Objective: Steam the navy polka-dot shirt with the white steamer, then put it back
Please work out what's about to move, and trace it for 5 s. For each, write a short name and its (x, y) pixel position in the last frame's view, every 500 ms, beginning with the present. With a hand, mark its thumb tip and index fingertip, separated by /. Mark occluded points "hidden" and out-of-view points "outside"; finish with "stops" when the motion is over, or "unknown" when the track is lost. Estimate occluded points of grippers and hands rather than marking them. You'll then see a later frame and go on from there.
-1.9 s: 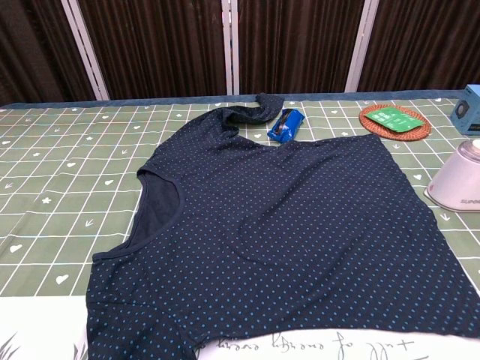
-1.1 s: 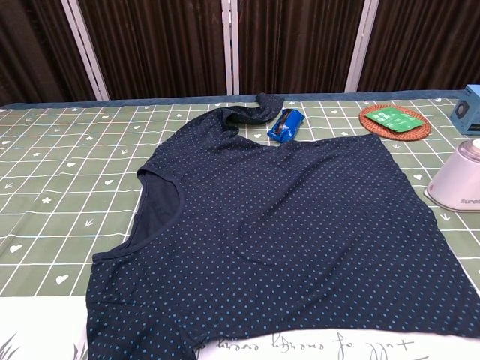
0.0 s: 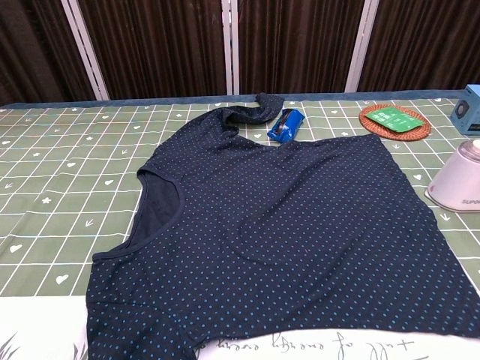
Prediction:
white handheld steamer: (477, 178) (476, 175) (467, 152) (383, 113) (323, 158) (323, 171) (335, 180) (336, 194) (332, 209) (341, 205) (371, 197)
right robot hand: outside outside outside (423, 103)/(390, 81) (359, 146)/(328, 128) (359, 164)/(331, 143) (377, 177)/(345, 155) (381, 192)/(345, 168) (377, 204)/(340, 180) (384, 197)/(351, 175) (416, 193)/(382, 169)

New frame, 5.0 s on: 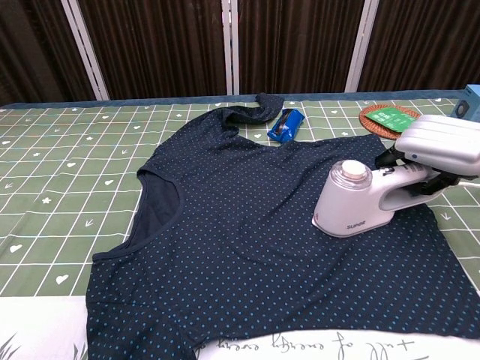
white handheld steamer: (371, 197) (348, 202) (322, 206) (332, 204) (376, 199) (341, 209) (323, 212) (363, 204) (402, 166) (426, 118) (444, 137)
right robot hand: (416, 193)/(382, 169) (391, 199)/(355, 174) (363, 201)/(326, 178) (373, 199)/(336, 176) (422, 194)/(383, 169) (384, 203)/(346, 179) (364, 204)/(326, 181) (408, 200)/(371, 175) (451, 162)/(413, 139) (476, 116)/(450, 88) (478, 130)/(463, 103)

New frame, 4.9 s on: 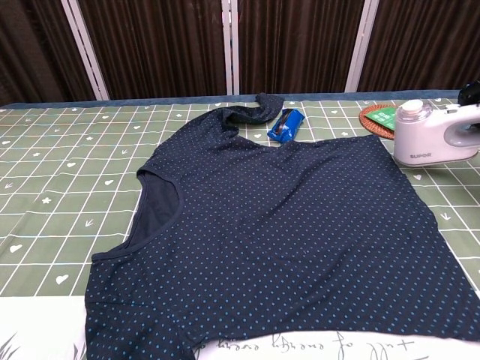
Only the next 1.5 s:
white handheld steamer: (443, 134) (450, 149) stops
right robot hand: (478, 131)/(464, 106) (478, 126)/(457, 92) outside outside

